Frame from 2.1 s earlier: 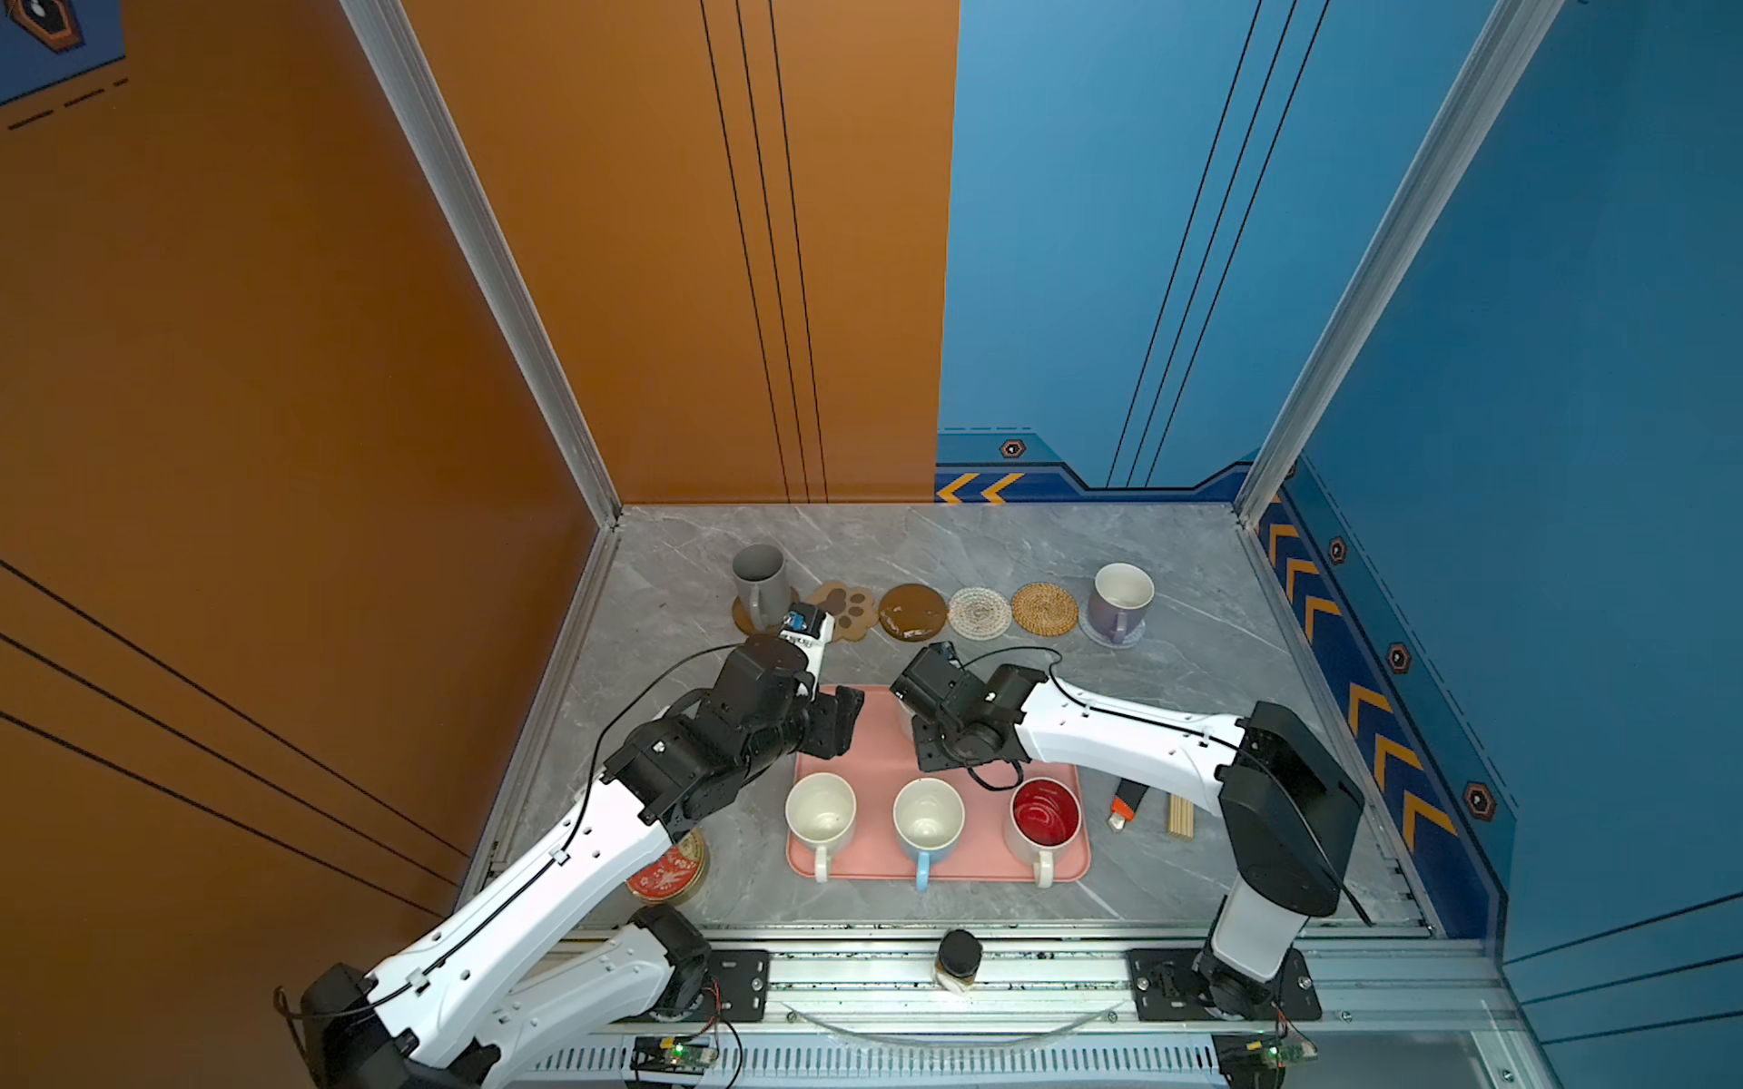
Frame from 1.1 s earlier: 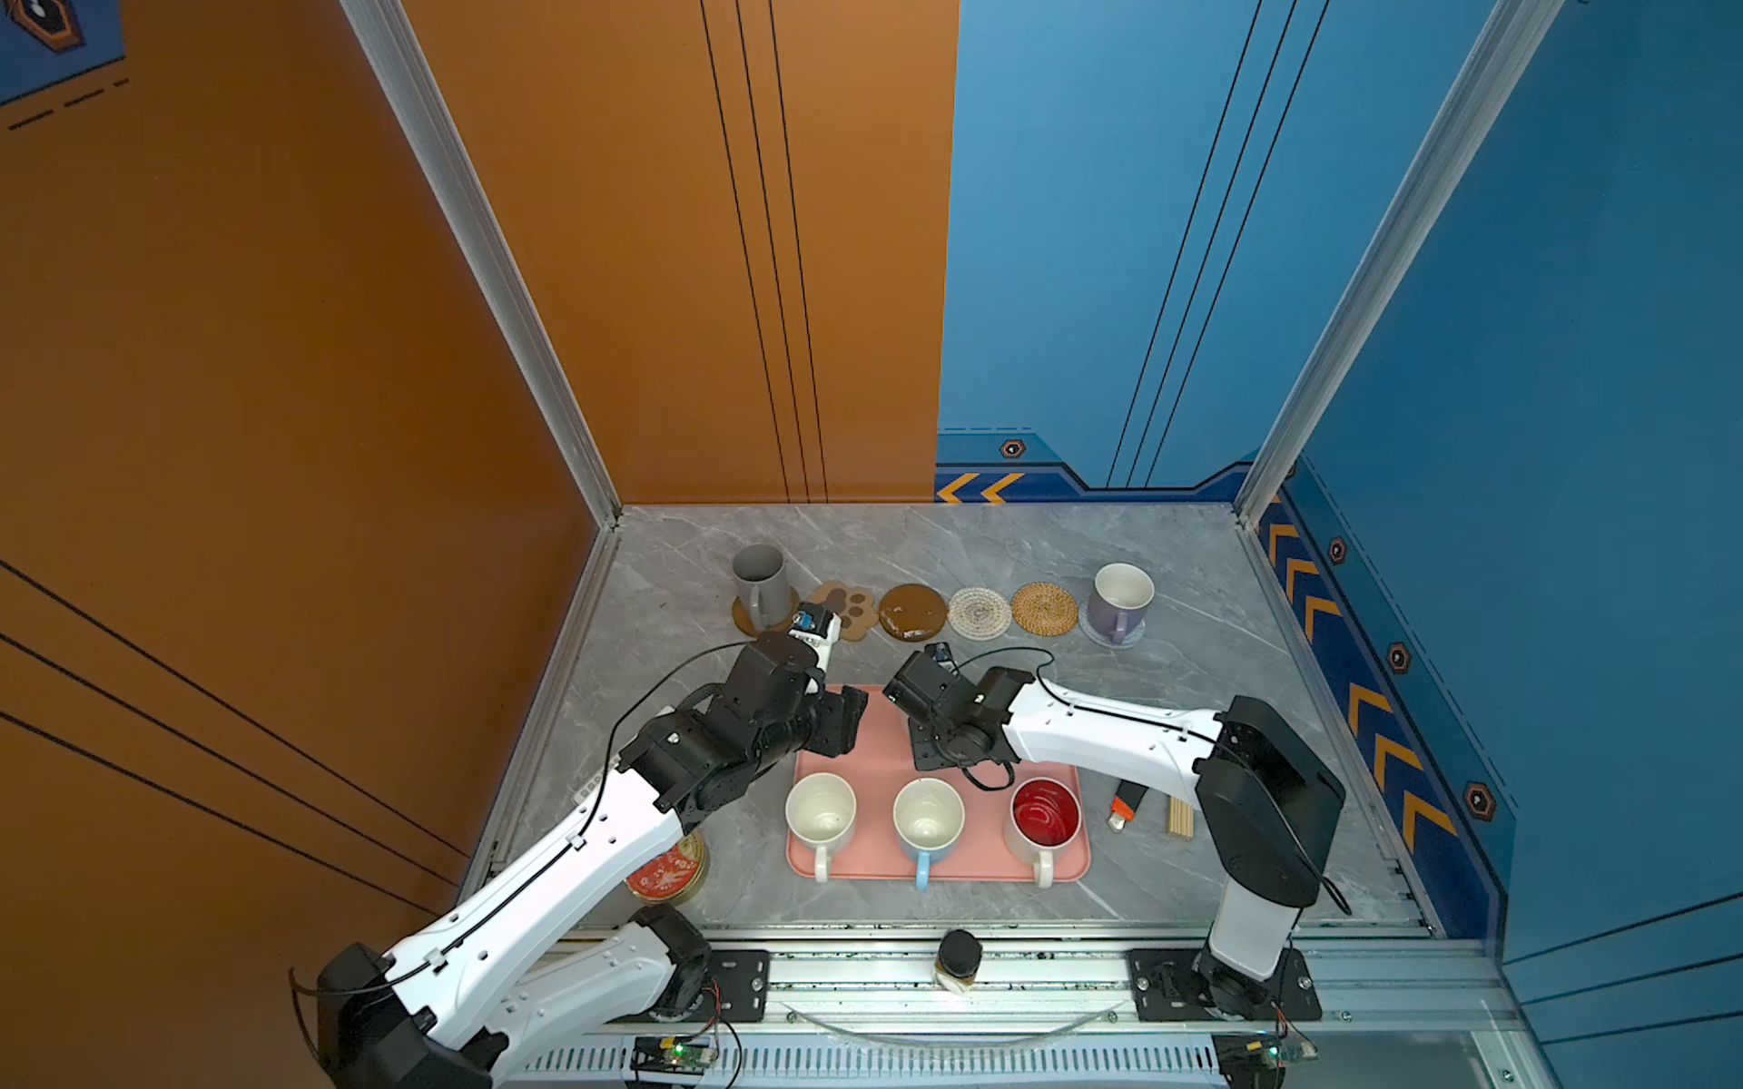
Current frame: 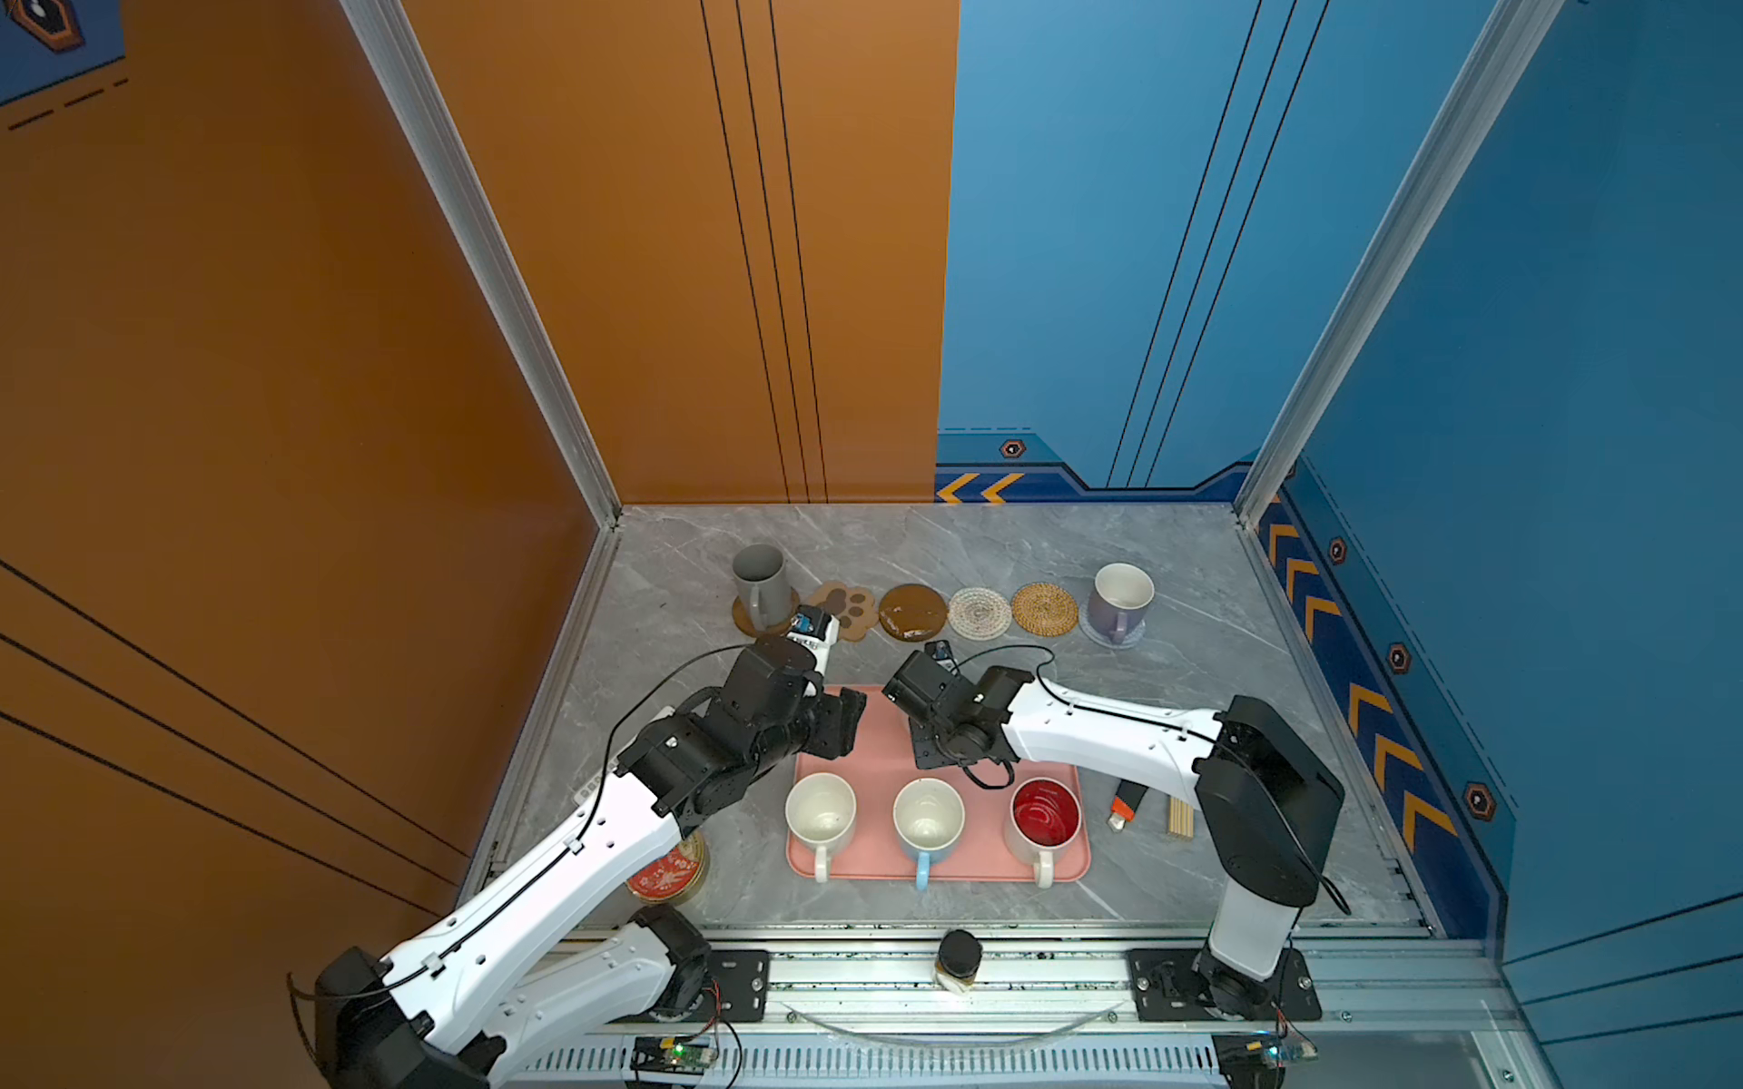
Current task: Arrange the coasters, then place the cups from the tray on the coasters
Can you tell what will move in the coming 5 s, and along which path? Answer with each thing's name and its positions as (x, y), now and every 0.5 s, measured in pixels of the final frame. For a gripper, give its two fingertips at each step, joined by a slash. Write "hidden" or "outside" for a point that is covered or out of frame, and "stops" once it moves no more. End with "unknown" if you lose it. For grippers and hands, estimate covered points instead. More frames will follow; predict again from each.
robot's right gripper: (937, 740)/(946, 739) (939, 740)/(948, 739) (947, 734)/(955, 732) (971, 704)/(979, 703) (1025, 639)/(1034, 639) (1037, 604)/(1046, 604) stops

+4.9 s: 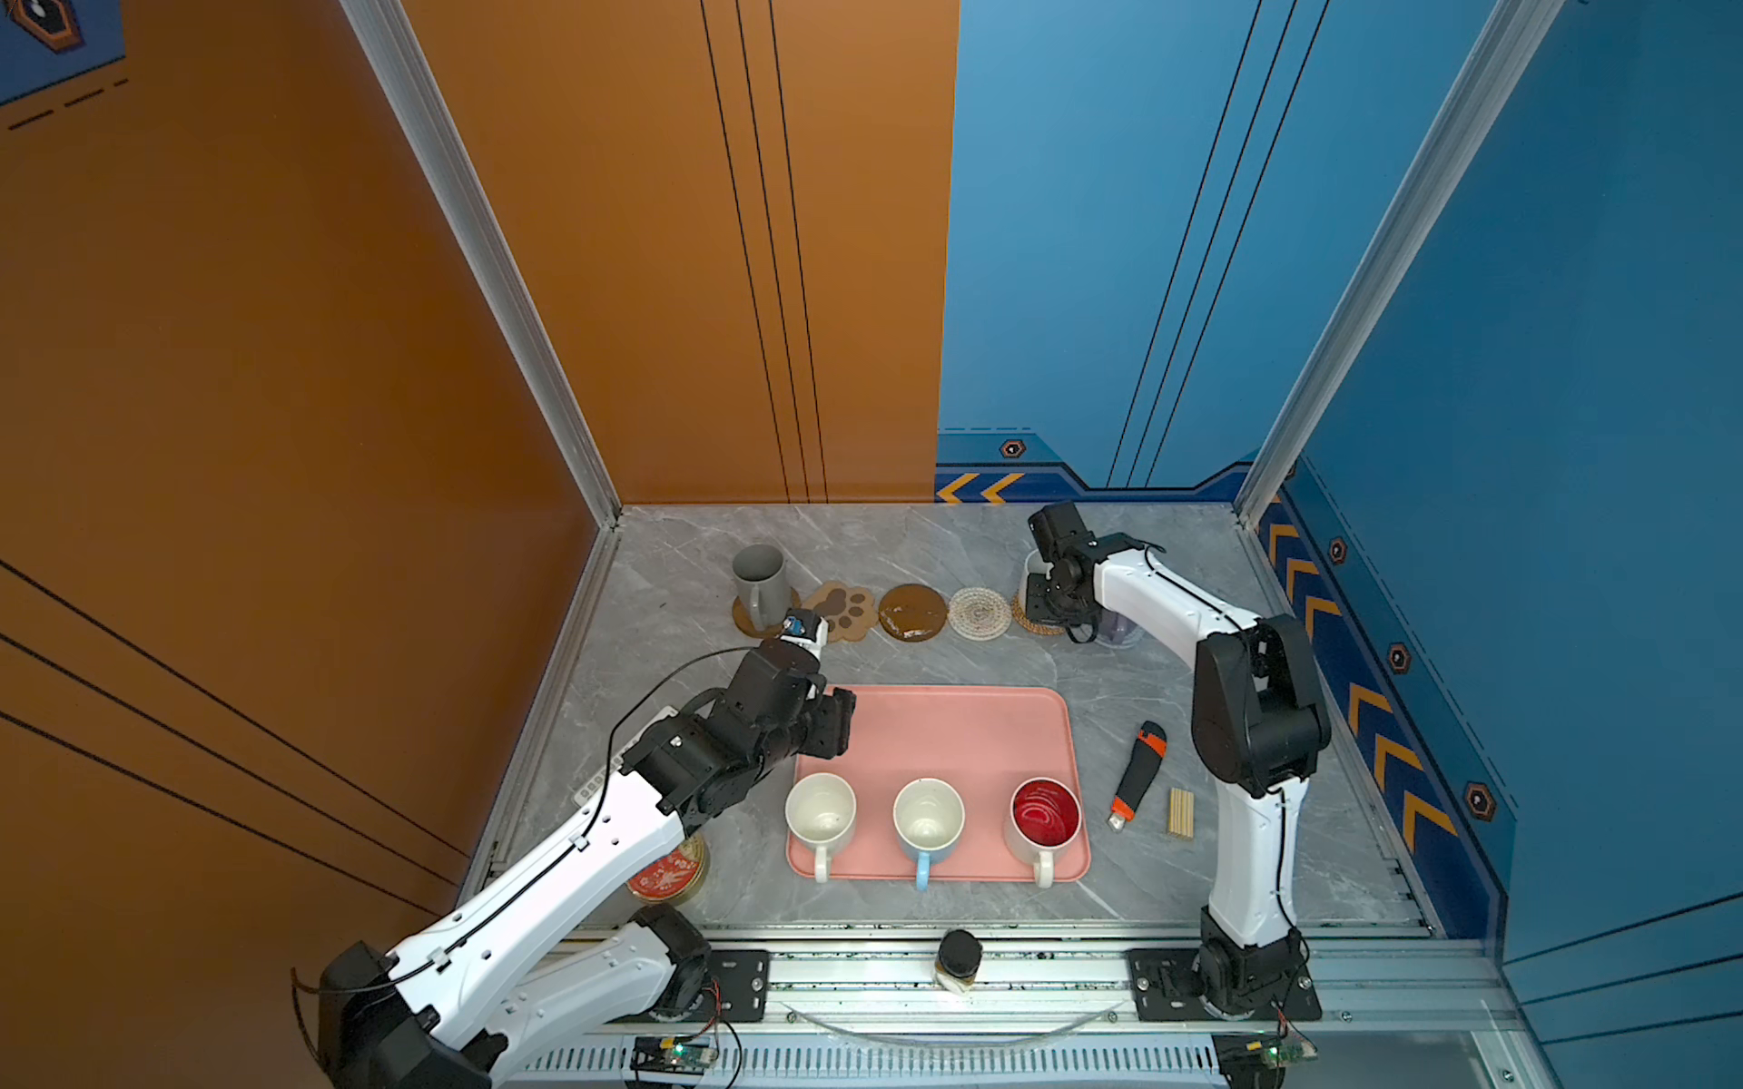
robot's left gripper: (807, 693)/(855, 702) (807, 693)/(855, 702) (806, 693)/(854, 702) (801, 694)/(849, 703) (791, 716)/(840, 727) (788, 782)/(835, 800) (786, 826)/(831, 841) (785, 842)/(830, 852) (797, 848)/(840, 855) stops
robot's right gripper: (1048, 613)/(1056, 613) (1047, 614)/(1055, 615) (1042, 619)/(1059, 620) (1037, 605)/(1074, 609) (1029, 618)/(1078, 622) (1022, 646)/(1075, 649) (1026, 662)/(1079, 667) stops

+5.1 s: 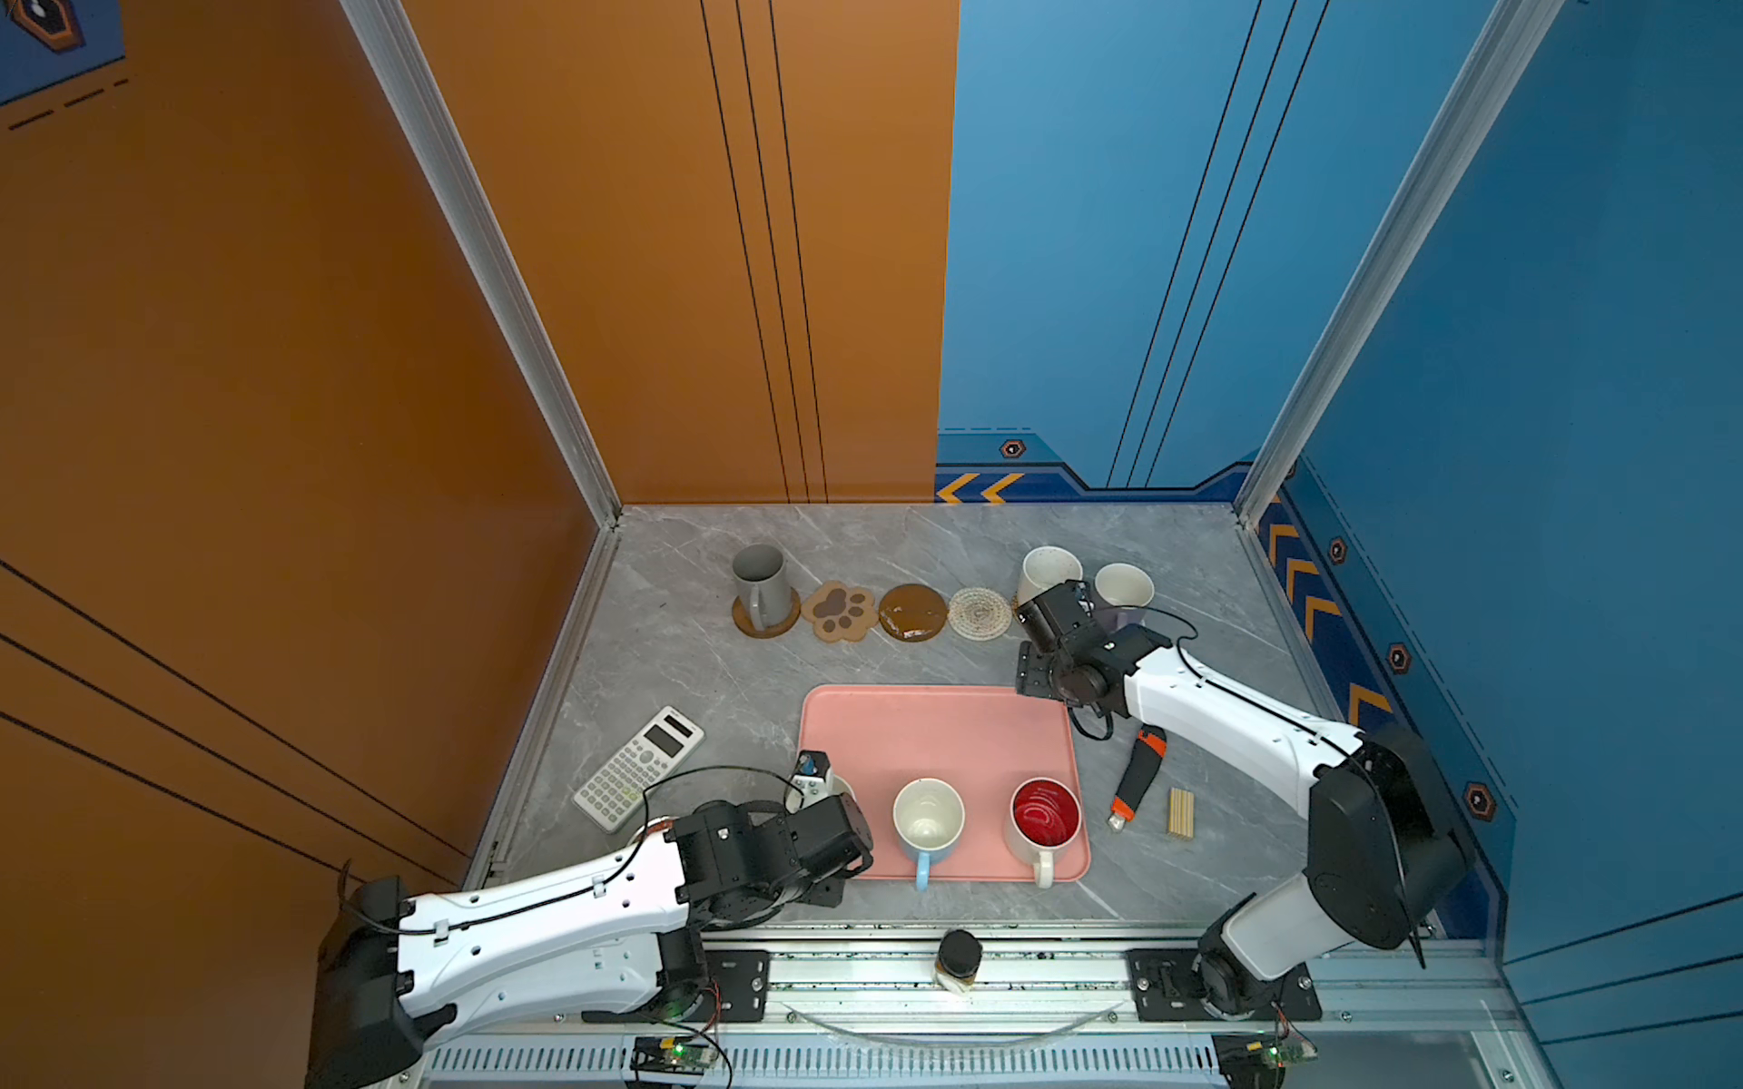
cream mug: (820, 814) (820, 814) (825, 813) (825, 811) (827, 809) (838, 794) (847, 773) hidden hidden hidden hidden
robot's left gripper: (806, 858)/(843, 864) (813, 861)/(838, 865) (815, 864)/(836, 867) (819, 861)/(828, 863) (819, 860)/(828, 862) (827, 844)/(836, 846) (832, 808)/(841, 810) (828, 743)/(836, 744) (828, 685)/(836, 687) (836, 639)/(844, 639) (835, 621)/(842, 622)
robot's right gripper: (1029, 670)/(1082, 677) (1030, 673)/(1083, 681) (1030, 674)/(1084, 681) (1030, 674)/(1084, 681) (1032, 676)/(1086, 683) (1035, 675)/(1089, 683) (1038, 670)/(1092, 679) (1042, 667)/(1096, 676) (1061, 655)/(1116, 668) (1071, 672)/(1126, 686) (1075, 684)/(1130, 700)

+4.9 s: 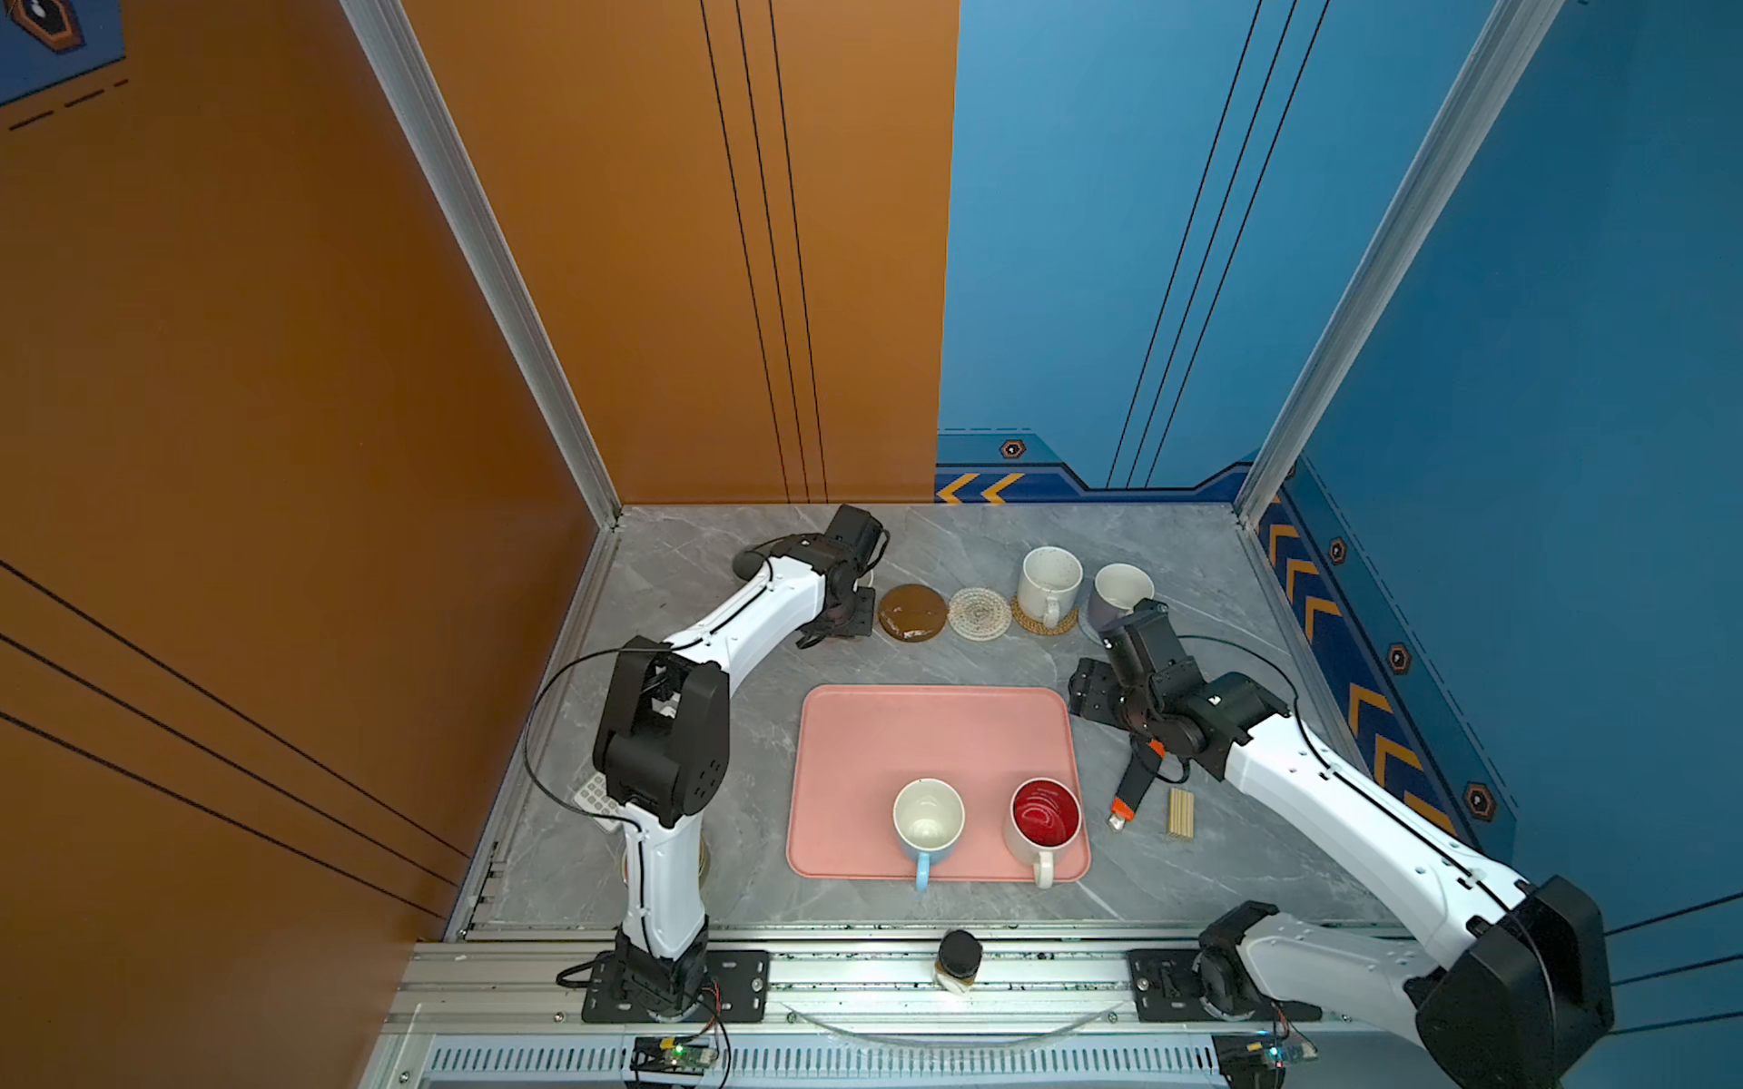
robot's left gripper: (837, 623)/(844, 624) (834, 616)/(841, 616) (833, 617)/(840, 618) (831, 620)/(838, 621) (832, 620)/(839, 620) (830, 623)/(840, 623) (823, 622)/(848, 624) (816, 608)/(848, 609) (810, 630)/(848, 633) (805, 688)/(846, 691) (789, 708)/(830, 711)
robot's right gripper: (1075, 684)/(1130, 699) (1076, 684)/(1131, 700) (1076, 683)/(1132, 699) (1076, 683)/(1132, 700) (1077, 685)/(1133, 701) (1078, 686)/(1133, 703) (1080, 685)/(1138, 703) (1071, 700)/(1130, 715) (1039, 748)/(1101, 755) (1022, 806)/(1090, 806) (1014, 839)/(1076, 837)

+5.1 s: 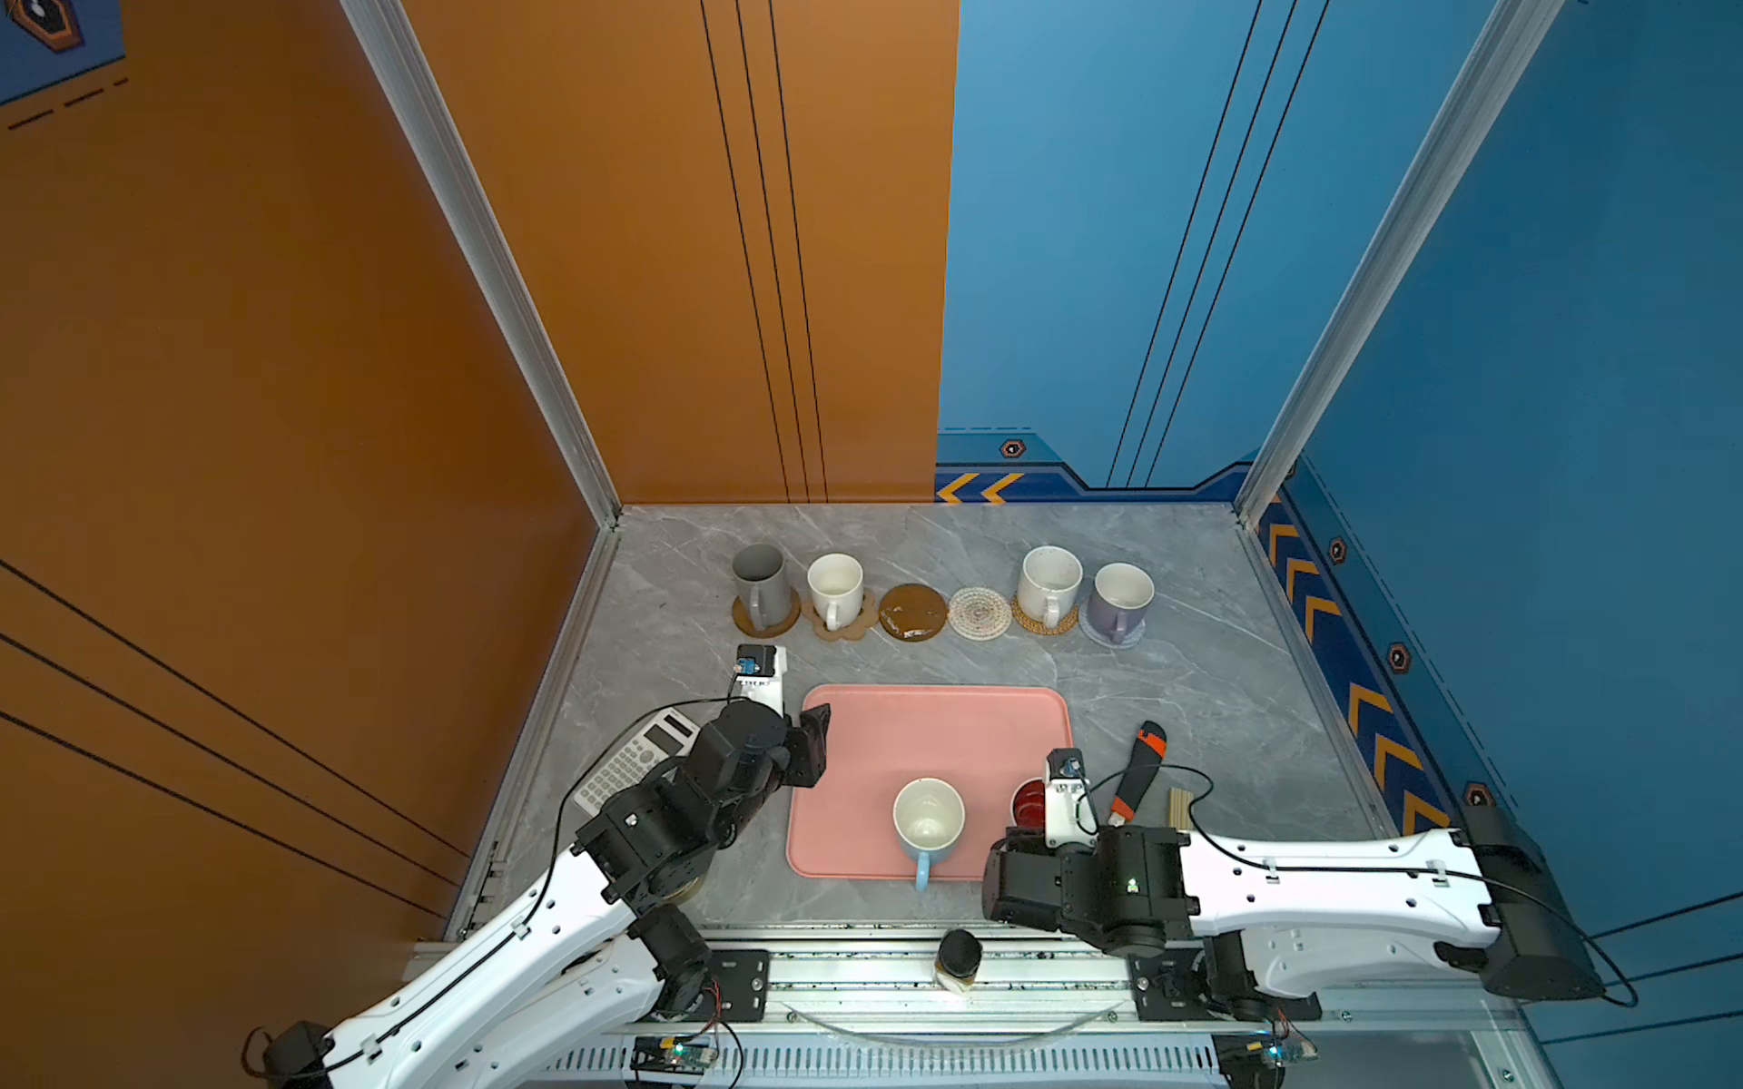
mug with red interior: (1043, 819) (1043, 819) (1043, 819) (1044, 819) (1049, 814) (1048, 810) (1046, 800) (1042, 762) hidden hidden hidden
robot's left gripper: (788, 708)/(829, 711) (793, 708)/(836, 712) (805, 702)/(847, 706) (815, 685)/(859, 690) (824, 680)/(868, 687) (825, 681)/(869, 688) (821, 677)/(865, 684) stops
robot's right gripper: (1015, 840)/(1075, 839) (1033, 854)/(1083, 854) (1036, 866)/(1076, 867) (1032, 863)/(1067, 864) (1034, 862)/(1063, 863) (1044, 862)/(1053, 862) (1042, 855)/(1051, 855) (1037, 817)/(1046, 816) (1025, 748)/(1033, 747) (994, 690)/(1002, 688) (982, 651)/(990, 649)

